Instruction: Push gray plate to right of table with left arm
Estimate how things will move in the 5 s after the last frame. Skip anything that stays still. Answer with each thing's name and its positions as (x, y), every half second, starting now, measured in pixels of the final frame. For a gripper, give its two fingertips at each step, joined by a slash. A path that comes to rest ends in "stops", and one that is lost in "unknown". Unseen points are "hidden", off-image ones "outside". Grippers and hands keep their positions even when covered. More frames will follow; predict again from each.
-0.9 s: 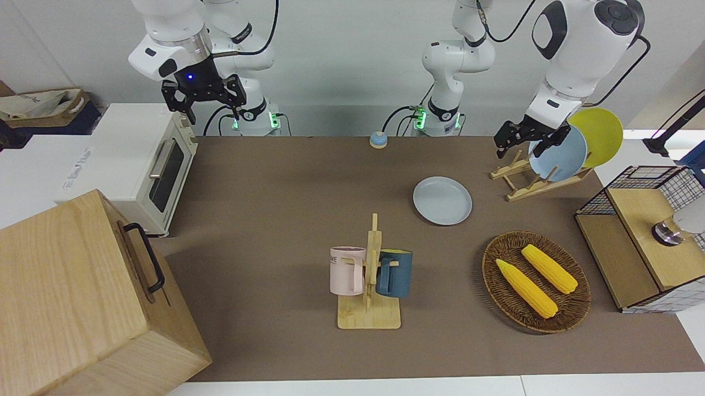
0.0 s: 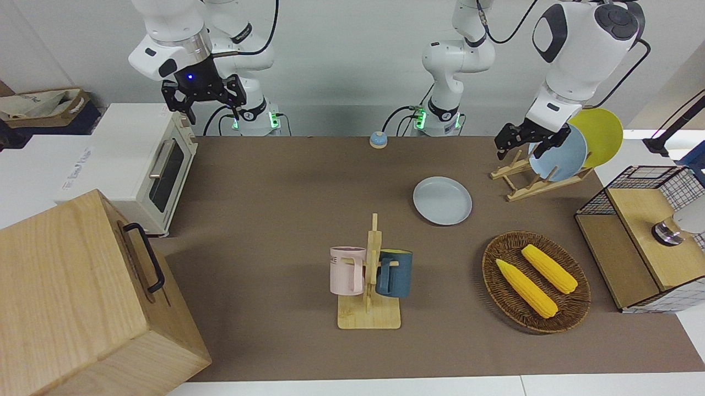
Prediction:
gray plate: (443, 200) (443, 200) (443, 200) (443, 200) (443, 200) (443, 200) (442, 200) (442, 200) (442, 200) (441, 201) (423, 204)
right gripper: (499, 157)/(535, 156) (490, 170)/(524, 168) (481, 182)/(512, 180) (472, 194)/(500, 191) (461, 196)/(486, 192) (453, 198)/(474, 193) (459, 197)/(467, 195) (462, 197)/(465, 196) (462, 197)/(465, 196) (461, 197)/(464, 196) (442, 198)/(445, 197)

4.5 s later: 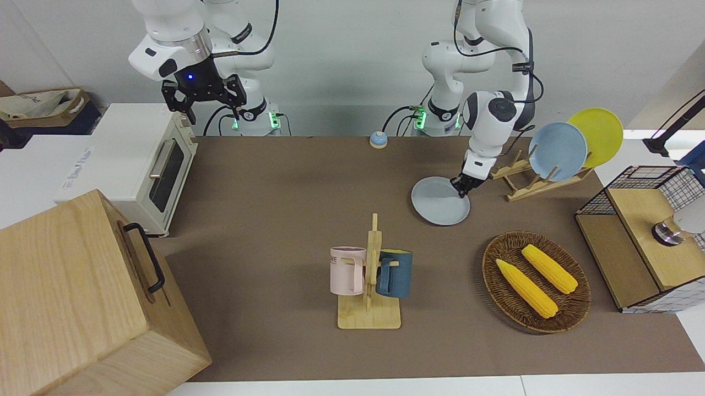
gray plate: (441, 201) (421, 204) (402, 207) (376, 208) (350, 206) (334, 205) (329, 205) stops
right gripper: (460, 197)/(464, 196) (440, 198)/(444, 197) (420, 199)/(423, 198) (395, 198)/(398, 197) (368, 195)/(371, 194) (352, 194)/(356, 193) (344, 196)/(354, 190) (341, 198)/(363, 184) (356, 189)/(380, 174) (398, 173)/(428, 160) (452, 171)/(484, 160)

